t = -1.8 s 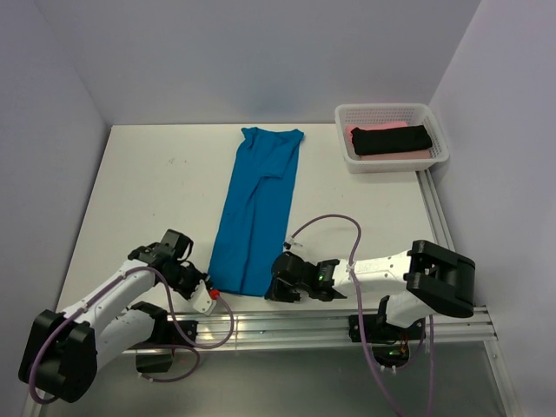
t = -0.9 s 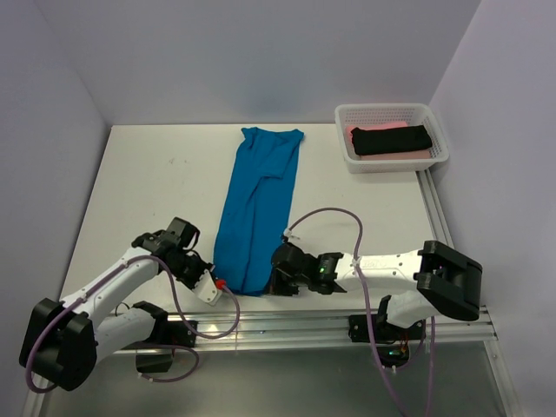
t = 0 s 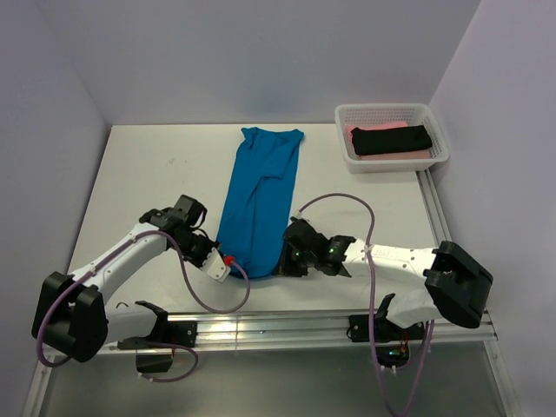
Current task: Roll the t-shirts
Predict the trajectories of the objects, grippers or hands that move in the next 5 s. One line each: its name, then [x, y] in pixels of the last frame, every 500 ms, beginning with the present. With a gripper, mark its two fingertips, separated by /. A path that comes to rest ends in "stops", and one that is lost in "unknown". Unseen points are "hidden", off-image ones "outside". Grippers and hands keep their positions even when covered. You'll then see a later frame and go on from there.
robot's left gripper: [216, 259]/[216, 259] [219, 249]/[219, 249] [217, 236]/[217, 236] [219, 229]/[219, 229] [222, 225]/[222, 225] [224, 219]/[223, 222] [227, 208]/[221, 223] [223, 202]/[221, 220] [229, 216]/[231, 236] [233, 221]/[236, 239] [234, 213]/[240, 228]
robot's right gripper: [274, 273]/[274, 273] [278, 264]/[278, 264] [279, 251]/[279, 251] [280, 246]/[280, 246] [280, 242]/[280, 242] [280, 239]/[282, 239] [277, 231]/[288, 234] [270, 237]/[270, 237] [252, 242]/[252, 242] [249, 229]/[249, 229] [254, 218]/[254, 218]

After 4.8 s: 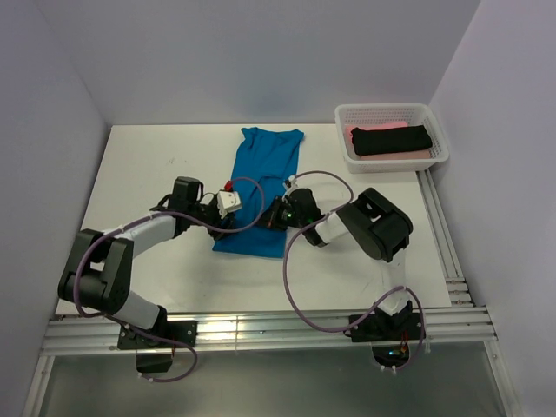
robot's left gripper: [234, 216]/[239, 231] [229, 201]/[237, 216] [214, 212]/[221, 231] [215, 226]/[215, 245] [220, 240]/[216, 254] [222, 241]/[217, 255] [222, 245]/[217, 259] [222, 246]/[217, 259] [222, 240]/[218, 250] [220, 245]/[220, 245] [214, 257]/[214, 257]
robot's right gripper: [254, 222]/[254, 222] [263, 207]/[264, 208] [277, 240]/[291, 242] [272, 259]/[288, 247] [280, 257]/[291, 239] [277, 264]/[283, 246] [276, 266]/[280, 248] [277, 263]/[279, 249] [277, 262]/[279, 249] [276, 257]/[276, 257] [271, 266]/[271, 266]

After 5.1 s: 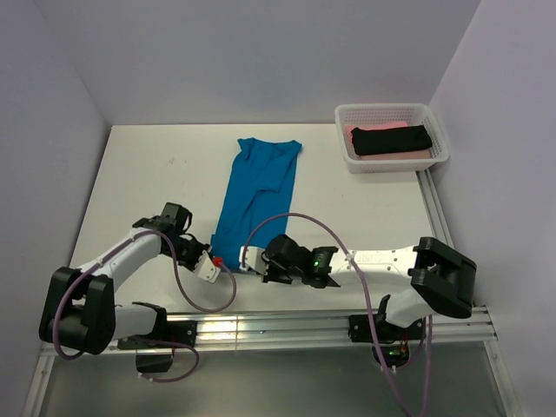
robot's left gripper: [212, 262]/[212, 262] [211, 254]/[211, 254] [210, 250]/[210, 250] [211, 242]/[211, 242] [213, 230]/[213, 230] [215, 223]/[215, 223] [217, 213]/[217, 213] [219, 210]/[219, 210] [221, 207]/[220, 208] [222, 198]/[215, 213] [219, 174]/[212, 202]
robot's right gripper: [270, 270]/[270, 270] [265, 277]/[265, 277] [267, 276]/[267, 276] [265, 265]/[265, 265] [269, 256]/[269, 256] [272, 241]/[272, 241] [273, 234]/[273, 234] [276, 229]/[276, 229] [278, 226]/[278, 226] [279, 224]/[281, 223] [284, 209]/[289, 207]

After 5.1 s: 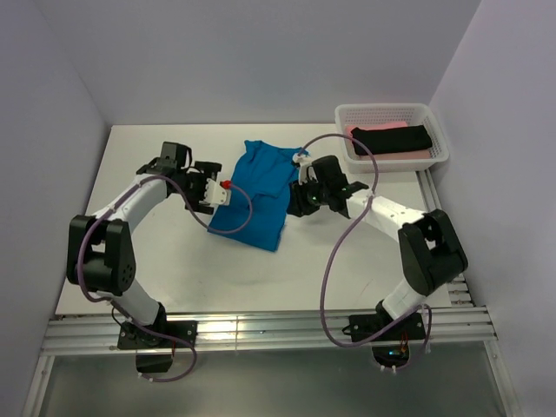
robot's left gripper: [216, 174]/[211, 203] [193, 152]/[205, 184] [161, 146]/[193, 171] [182, 168]/[204, 192] [195, 215]/[208, 240] [203, 222]/[206, 248] [207, 230]/[205, 249] [208, 231]/[206, 244] [209, 232]/[207, 242] [213, 224]/[210, 238] [215, 224]/[212, 235]
robot's right gripper: [288, 211]/[293, 208] [283, 200]/[293, 193] [301, 204]/[328, 190] [298, 219]/[323, 211] [277, 253]/[296, 235] [273, 262]/[283, 240] [265, 260]/[270, 243] [266, 252]/[270, 240] [269, 246]/[270, 243] stops

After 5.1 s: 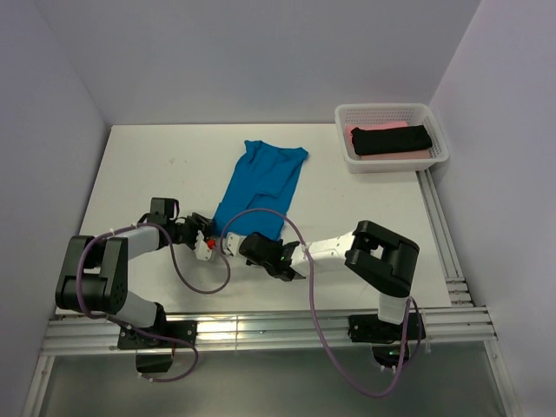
blue t-shirt: [261, 191] [260, 192] [258, 204] [258, 221] [259, 231] [259, 232] [260, 230] [261, 228] stops
robot's left gripper: [215, 222]/[212, 234] [214, 228]/[214, 228] [210, 236]/[210, 236] [204, 252]/[204, 252] [201, 247]/[201, 247] [206, 239]/[206, 239] [213, 228]/[213, 228] [218, 223]/[218, 223] [224, 219]/[223, 220] [229, 196]/[221, 213] [221, 180]/[217, 198]
robot's right gripper: [270, 245]/[270, 245] [270, 245]/[270, 245] [266, 258]/[266, 258] [259, 283]/[259, 282] [253, 290]/[253, 290] [259, 282]/[259, 281] [263, 271]/[263, 271] [272, 263]/[272, 263] [276, 256]/[277, 255] [284, 253]/[289, 250] [284, 234]/[289, 232]

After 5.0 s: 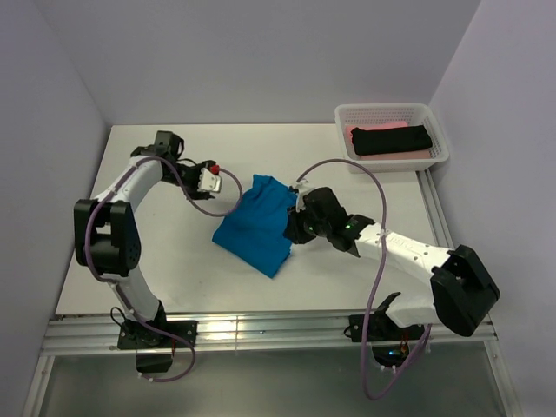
robot's left gripper: [219, 180]/[216, 197] [225, 199]/[223, 209] [234, 213]/[234, 213] [240, 212]/[240, 212] [236, 194]/[236, 195] [205, 155]/[214, 165] [173, 154]/[200, 175] [187, 205]/[203, 231] [200, 222]/[206, 247] [206, 223]/[208, 246] [211, 232]/[209, 252]
robot's right gripper: [284, 234]/[287, 233] [264, 240]/[264, 240] [255, 237]/[255, 237] [257, 235]/[257, 235] [259, 218]/[260, 218] [281, 211]/[288, 210] [291, 227]/[314, 219] [277, 258]/[298, 246] [273, 284]/[287, 266] [269, 286]/[277, 269] [268, 278]/[274, 265]

